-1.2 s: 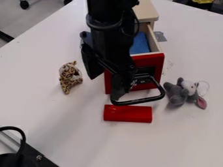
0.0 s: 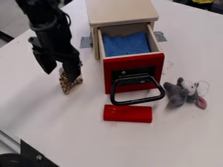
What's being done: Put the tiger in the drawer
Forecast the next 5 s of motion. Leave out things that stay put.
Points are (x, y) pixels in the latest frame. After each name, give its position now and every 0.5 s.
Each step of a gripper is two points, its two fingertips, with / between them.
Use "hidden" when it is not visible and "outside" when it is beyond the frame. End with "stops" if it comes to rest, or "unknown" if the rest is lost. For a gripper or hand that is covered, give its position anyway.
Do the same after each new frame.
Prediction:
spotted plush tiger: (70, 77) (70, 77) (72, 77) (76, 77) (76, 78) (73, 75) (71, 71) (72, 62) (75, 49) (97, 41) (123, 37)
black robot gripper: (48, 74)/(70, 83) (52, 83)/(74, 92) (57, 88)/(72, 96) (61, 92)/(66, 94) (59, 82)/(63, 83) (58, 78)/(67, 81) (56, 75)/(71, 79) (58, 65)/(73, 70) (62, 52)/(74, 56) (83, 42)/(95, 47) (111, 37)/(123, 41)

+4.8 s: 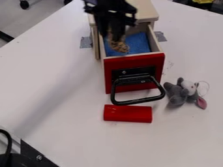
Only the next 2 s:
spotted plush tiger: (117, 38) (129, 38) (128, 44) (119, 46) (117, 47)
black robot gripper: (104, 38)/(116, 42) (118, 37)/(130, 42) (114, 42)/(130, 51) (102, 31)/(126, 41) (89, 28)/(116, 39)

